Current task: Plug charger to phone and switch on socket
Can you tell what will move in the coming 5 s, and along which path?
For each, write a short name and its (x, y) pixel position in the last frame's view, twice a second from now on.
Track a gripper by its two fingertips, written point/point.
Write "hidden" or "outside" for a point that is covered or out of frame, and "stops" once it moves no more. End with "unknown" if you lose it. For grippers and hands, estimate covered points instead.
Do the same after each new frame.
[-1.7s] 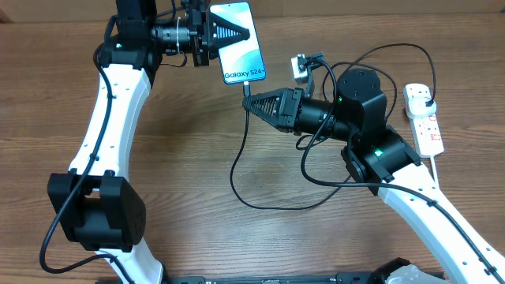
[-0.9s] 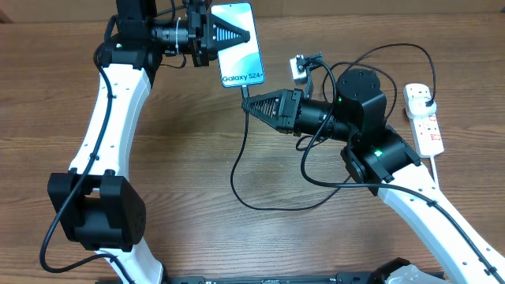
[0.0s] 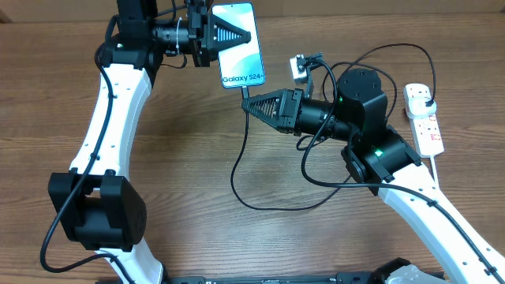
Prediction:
Galaxy smartphone with blue screen: (238, 45) (241, 44) (243, 43) (245, 45) (239, 47) (232, 71) (225, 100) (219, 123) (216, 124) stops
black charger cable plug: (245, 94) (249, 92) (252, 92) (253, 93) (245, 98) (236, 116) (226, 138) (218, 156) (215, 157) stops
robot's left gripper: (249, 38)/(249, 38) (250, 38)/(250, 38) (255, 37)/(255, 37) (256, 39)/(256, 39) (250, 41)/(250, 41) (240, 69)/(240, 69) (224, 100)/(224, 100) (227, 122)/(227, 122) (221, 122)/(221, 122) (219, 124)/(220, 123) (212, 126)/(221, 123)
robot's right gripper: (247, 102)/(247, 102) (245, 100)/(245, 100) (253, 98)/(253, 98) (253, 99)/(254, 99) (260, 89)/(263, 91) (266, 101)/(276, 108) (272, 122)/(286, 129) (275, 130)/(291, 136) stops

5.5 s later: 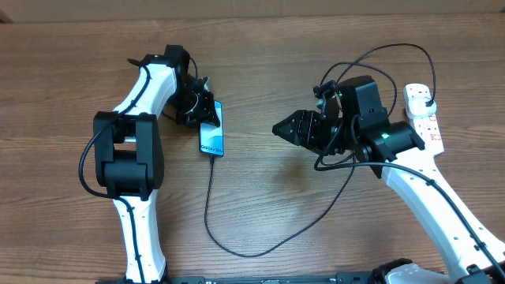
robot's left gripper: (211, 127)/(219, 124) (209, 127)/(221, 124) (205, 127)/(219, 123) (197, 126)/(213, 123) (187, 113)/(203, 110) (163, 71)/(186, 66) (142, 87)/(190, 80) stops
robot's right gripper: (276, 131)/(293, 137) (276, 131)/(293, 137) (276, 131)/(293, 137) (276, 131)/(293, 137) (276, 132)/(295, 138) (277, 133)/(295, 138) (296, 139)/(326, 136) (330, 149)/(368, 140) (340, 143)/(381, 141) (368, 131)/(412, 138) (363, 148)/(403, 149)

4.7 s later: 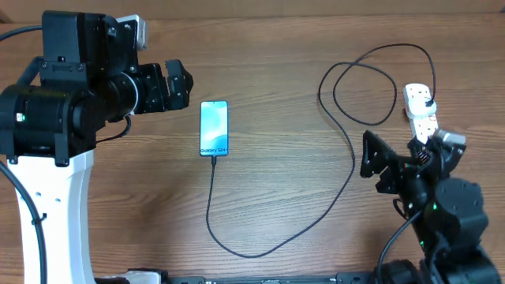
robot's left gripper: (143, 87)/(190, 80) (143, 87)/(190, 80) (143, 88)/(190, 80) (143, 88)/(190, 80) (143, 88)/(190, 80) (143, 88)/(190, 80) (143, 88)/(190, 80) (143, 88)/(190, 80) (133, 102)/(183, 97) (117, 167)/(166, 159) (113, 187)/(160, 178)
robot's right gripper: (368, 136)/(410, 142) (361, 153)/(400, 152) (362, 156)/(399, 153) (358, 155)/(394, 152) (353, 159)/(389, 158) stops

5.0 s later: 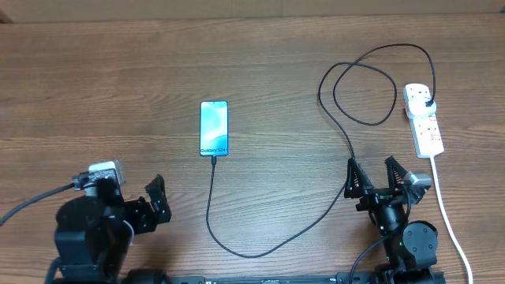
robot's left gripper: (113, 187)/(160, 178) (118, 176)/(162, 167) (119, 168)/(163, 163) (121, 165)/(166, 162) (122, 165)/(167, 163) (129, 166)/(173, 168) stops

